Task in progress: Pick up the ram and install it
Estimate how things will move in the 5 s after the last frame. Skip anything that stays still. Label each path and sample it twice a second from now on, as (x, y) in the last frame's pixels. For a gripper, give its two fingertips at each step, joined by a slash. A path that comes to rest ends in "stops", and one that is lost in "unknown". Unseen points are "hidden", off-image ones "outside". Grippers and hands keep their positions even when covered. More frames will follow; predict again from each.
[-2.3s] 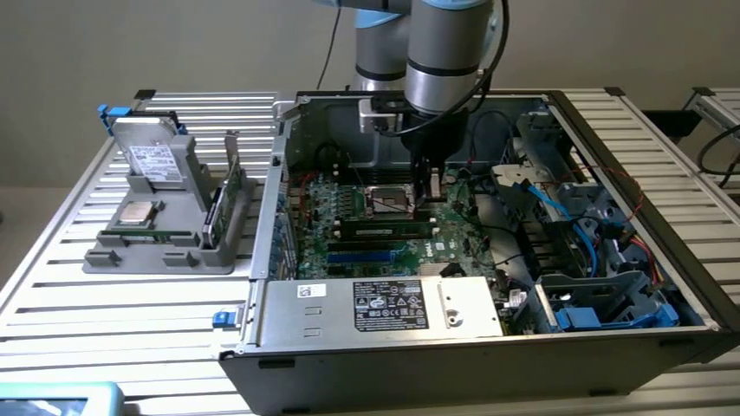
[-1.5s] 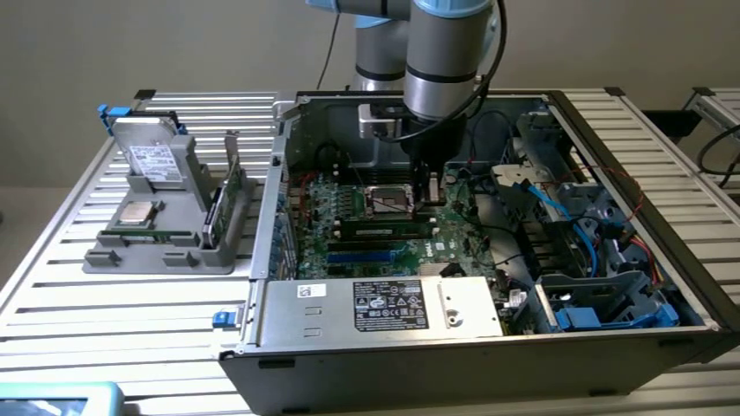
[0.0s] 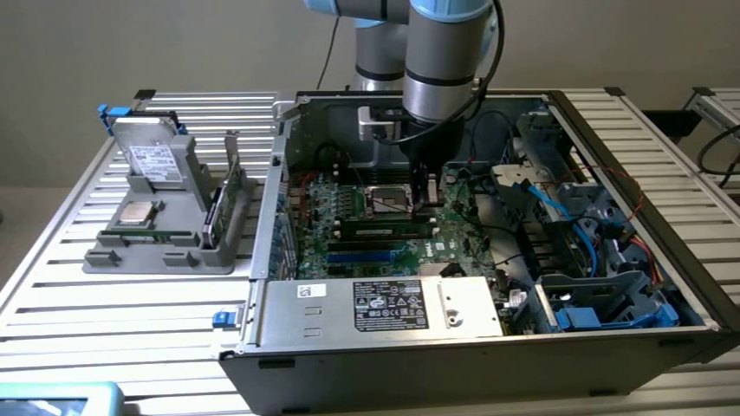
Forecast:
gripper: (418, 221)/(418, 222) (418, 222)/(418, 223) (418, 223)/(418, 223) (416, 221)/(416, 221) (404, 216)/(405, 216) (389, 216)/(389, 216) (378, 217)/(378, 217) (374, 220)/(374, 221) stops

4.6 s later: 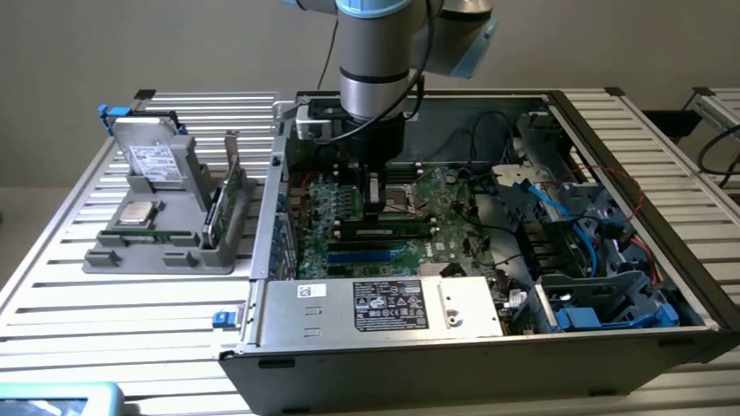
gripper: (370, 221)/(370, 222) (370, 222)/(370, 222) (370, 224)/(370, 224) (370, 225)/(370, 225) (370, 225)/(370, 225) (377, 218)/(377, 218) (390, 216)/(390, 216) (400, 215)/(400, 216) stops

